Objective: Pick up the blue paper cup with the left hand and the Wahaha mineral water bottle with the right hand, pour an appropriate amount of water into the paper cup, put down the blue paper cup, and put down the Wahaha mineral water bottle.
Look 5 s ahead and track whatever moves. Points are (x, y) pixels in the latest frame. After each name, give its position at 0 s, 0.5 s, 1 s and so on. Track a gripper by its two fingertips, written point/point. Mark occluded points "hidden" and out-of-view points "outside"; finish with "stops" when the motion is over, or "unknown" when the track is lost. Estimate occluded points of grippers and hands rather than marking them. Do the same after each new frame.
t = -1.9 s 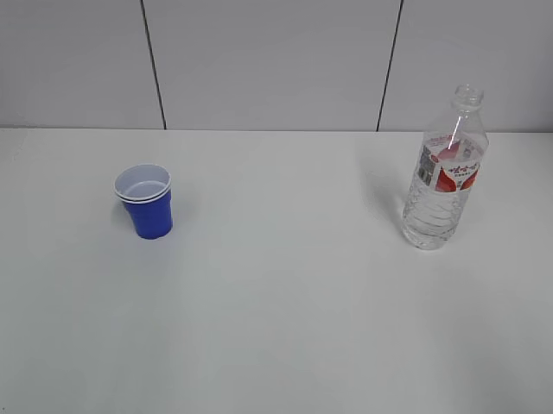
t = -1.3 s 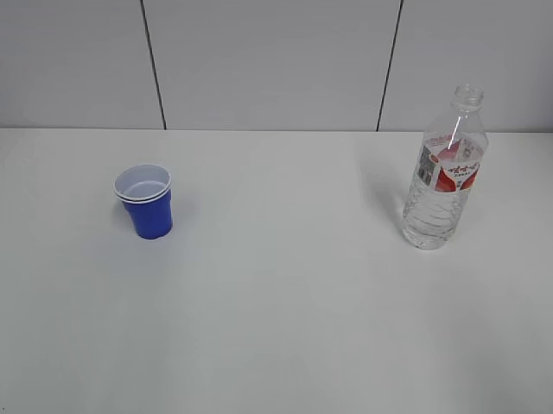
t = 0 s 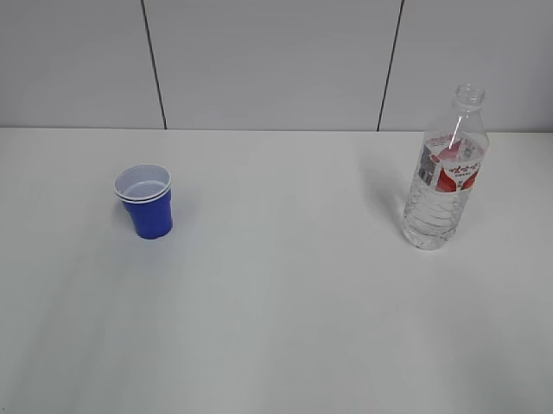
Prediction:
robot's left gripper: outside outside outside outside/(45, 94) (51, 141)/(92, 150) (76, 204)/(114, 214) (75, 198)/(125, 211) (92, 209)/(135, 223) (98, 220)/(140, 232) (118, 220)/(157, 230) (124, 210)/(162, 219)

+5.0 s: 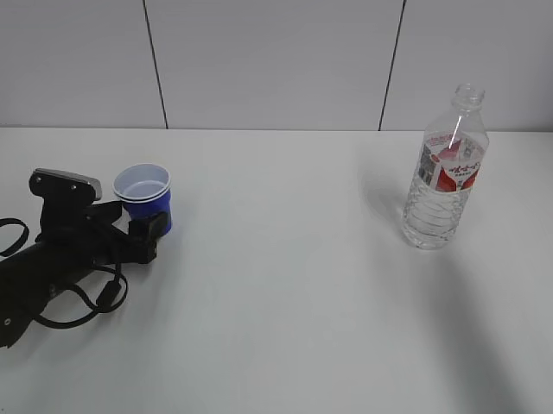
blue paper cup: (146, 202) (145, 199) (146, 199) (146, 197) (147, 197) (147, 197) (149, 192) (149, 153) (150, 130) (143, 133) (140, 134)
robot's left gripper: (124, 210)/(162, 219) (131, 204)/(169, 211) (132, 207)/(169, 214) (136, 200)/(173, 208) (137, 204)/(173, 211) (143, 205)/(169, 210) (146, 199)/(172, 205) (150, 155)/(173, 170) (156, 130)/(174, 150) (146, 134)/(166, 153) (145, 134)/(165, 153)
robot's right gripper: outside outside outside outside outside outside outside outside outside (536, 49)/outside (489, 92)/(544, 87)

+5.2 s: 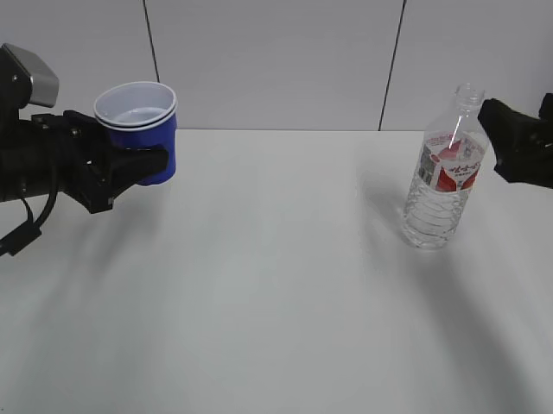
robot's right gripper: (484, 108)/(540, 99) (476, 155)/(531, 143) (460, 203)/(510, 190) (444, 208)/(498, 192) (450, 187)/(507, 172) (436, 182)/(489, 169) (428, 180)/(477, 168) (421, 181)/(468, 171) (419, 177)/(464, 166) (419, 175)/(463, 164) (414, 181)/(455, 170)

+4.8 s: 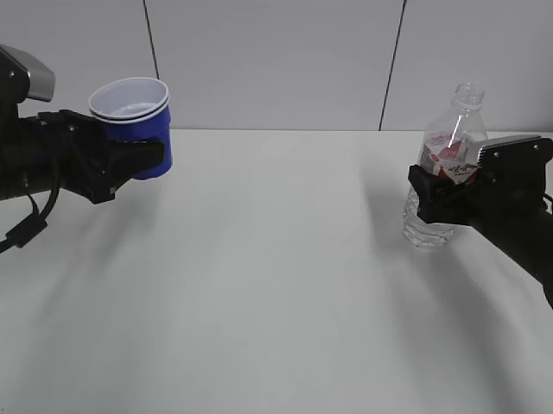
blue paper cup: (135, 129) (135, 129) (135, 129) (142, 145) (194, 166) (254, 191) (289, 197) (292, 189) (299, 191) (305, 197) (311, 202)
clear water bottle with red label: (444, 173) (444, 173) (445, 173) (450, 160) (480, 97) (461, 54) (433, 47) (406, 72) (394, 83) (390, 88) (386, 92)
robot's left gripper: (140, 130)/(161, 145) (140, 130)/(161, 145) (140, 130)/(161, 145) (143, 143)/(164, 158) (196, 165)/(212, 179) (287, 216)/(298, 242) (293, 194)/(304, 220) (295, 188)/(306, 213) (305, 191)/(316, 215) (319, 201)/(330, 226) (320, 203)/(331, 228)
robot's right gripper: (418, 175)/(461, 165) (414, 181)/(455, 171) (419, 180)/(449, 172) (422, 172)/(453, 166) (451, 99)/(486, 94) (443, 62)/(478, 46) (416, 72)/(446, 47) (390, 92)/(414, 63) (381, 102)/(400, 69) (380, 99)/(396, 65) (376, 98)/(389, 62)

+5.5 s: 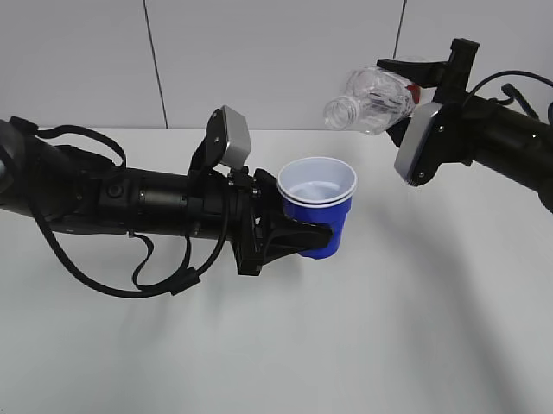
blue paper cup: (317, 208) (318, 207) (319, 207) (318, 213) (318, 216) (318, 218) (319, 219) (319, 221) stops
clear water bottle with red label: (382, 97) (379, 100) (378, 102) (377, 104) stops
robot's left gripper: (321, 207)/(331, 233) (321, 207)/(331, 233) (324, 206)/(334, 233) (323, 212)/(332, 239) (321, 217)/(330, 244) (322, 217)/(331, 244) (323, 217)/(332, 244) (323, 221)/(331, 249) stops
robot's right gripper: (376, 98)/(387, 63) (372, 98)/(381, 64) (371, 100)/(378, 65) stops

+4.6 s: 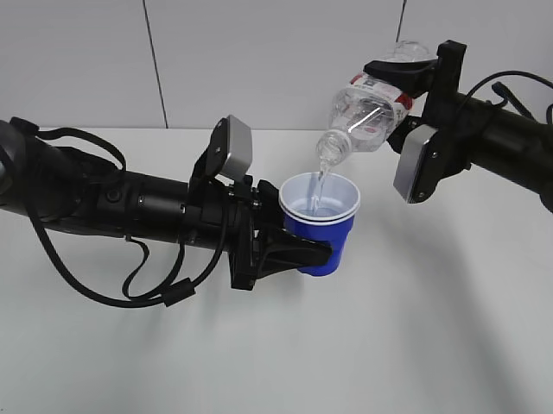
blue paper cup: (319, 224) (319, 225) (319, 225) (319, 223) (315, 204) (265, 154) (225, 140) (186, 128) (166, 124) (160, 128) (141, 133)
clear water bottle with red label: (373, 104) (373, 104) (373, 104) (373, 103) (384, 78) (404, 58) (421, 71) (438, 86) (443, 90) stops
robot's left gripper: (323, 222)/(331, 250) (323, 223)/(331, 251) (323, 223)/(331, 251) (323, 222)/(331, 250) (320, 205)/(332, 229) (269, 156)/(286, 171) (224, 149)/(243, 162) (192, 134)/(212, 143) (170, 127)/(191, 138) (162, 130)/(183, 140) (138, 139)/(162, 147)
robot's right gripper: (369, 99)/(374, 66) (369, 99)/(374, 66) (369, 99)/(374, 66) (369, 99)/(375, 65) (364, 97)/(384, 63) (375, 74)/(403, 53) (400, 64)/(431, 45) (409, 101)/(439, 86) stops

